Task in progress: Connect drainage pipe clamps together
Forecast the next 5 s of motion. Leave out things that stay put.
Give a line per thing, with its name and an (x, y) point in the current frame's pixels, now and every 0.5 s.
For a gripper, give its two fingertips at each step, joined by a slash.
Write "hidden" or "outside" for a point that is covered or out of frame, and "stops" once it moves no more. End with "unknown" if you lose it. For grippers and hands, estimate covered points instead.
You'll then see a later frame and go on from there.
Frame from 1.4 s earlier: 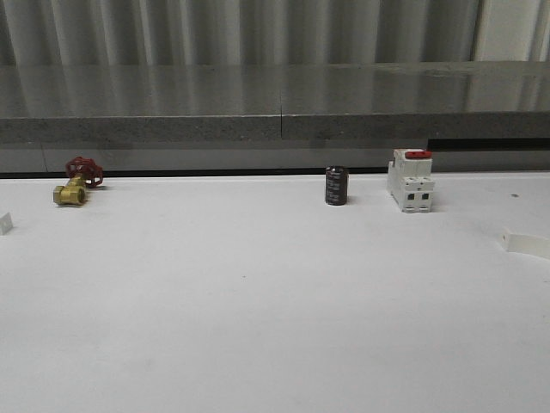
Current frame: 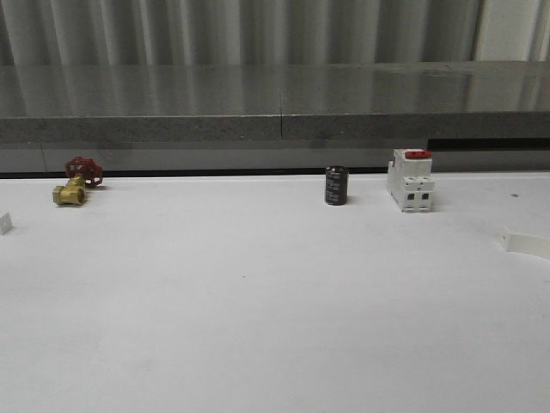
white half-ring pipe clamp: (4, 224) (4, 224) (4, 224) (4, 224) (4, 224) (6, 210) (69, 204) (144, 223) (164, 255) stops
robot's left gripper: outside outside outside outside outside outside outside/(14, 206) (122, 237)/(136, 236) (120, 250)/(154, 247) (118, 150)/(126, 150) outside

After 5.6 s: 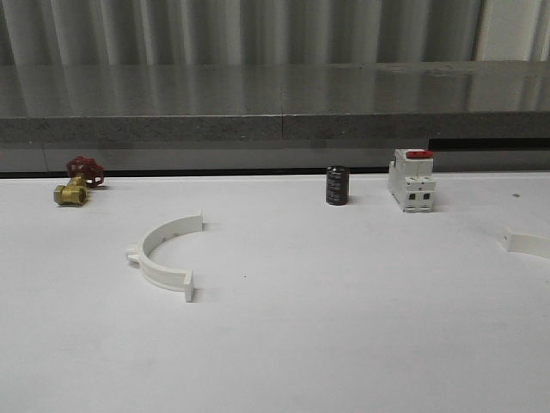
white half-ring pipe clamp: (528, 244) (528, 244) (528, 244) (528, 244) (528, 240) (528, 223) (478, 208) (365, 204) (297, 227) (253, 244) (243, 248)
robot's right gripper: outside outside outside outside outside outside (503, 198)/(526, 201) (384, 206)/(406, 209) (296, 232)/(316, 232) (267, 241)/(286, 242) (256, 255)/(275, 257)

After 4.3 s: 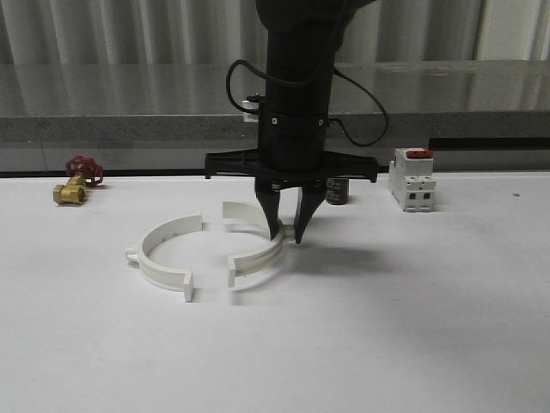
white half-ring pipe clamp: (257, 242) (247, 246) (237, 251) (228, 256) stops
robot's right gripper: (275, 237)/(294, 238) (261, 255)/(280, 257) (253, 254)/(271, 257) (244, 247)/(280, 250) (313, 194)/(314, 194) (498, 152)/(498, 152) outside outside stops

